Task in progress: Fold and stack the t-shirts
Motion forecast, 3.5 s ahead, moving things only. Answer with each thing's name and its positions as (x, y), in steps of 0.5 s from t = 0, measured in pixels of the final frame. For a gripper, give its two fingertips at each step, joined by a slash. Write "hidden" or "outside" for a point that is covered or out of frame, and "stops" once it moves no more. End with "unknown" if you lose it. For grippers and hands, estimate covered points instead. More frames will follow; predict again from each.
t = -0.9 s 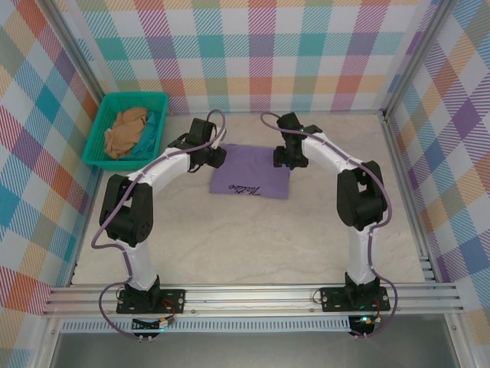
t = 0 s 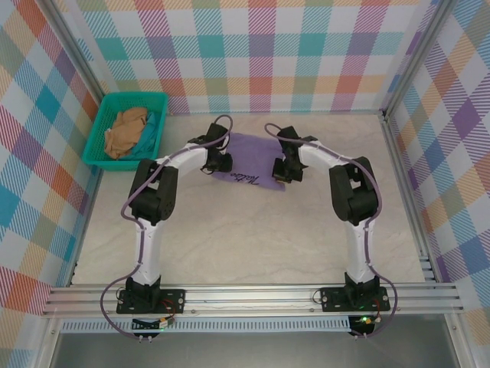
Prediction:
folded purple t-shirt: (253, 161) (255, 140) (254, 133) stops
robot's left gripper: (221, 167)/(228, 168) (223, 144)/(229, 144) (219, 141)/(234, 142) (204, 105)/(229, 107) (154, 149)/(183, 147) (148, 179)/(175, 175) (154, 186)/(179, 183) (155, 185)/(180, 182)
robot's right gripper: (281, 180)/(281, 180) (285, 152)/(285, 152) (281, 146)/(288, 149) (293, 127)/(311, 132) (306, 161)/(332, 162) (312, 193)/(337, 189) (320, 186)/(345, 184) (322, 175)/(346, 173)

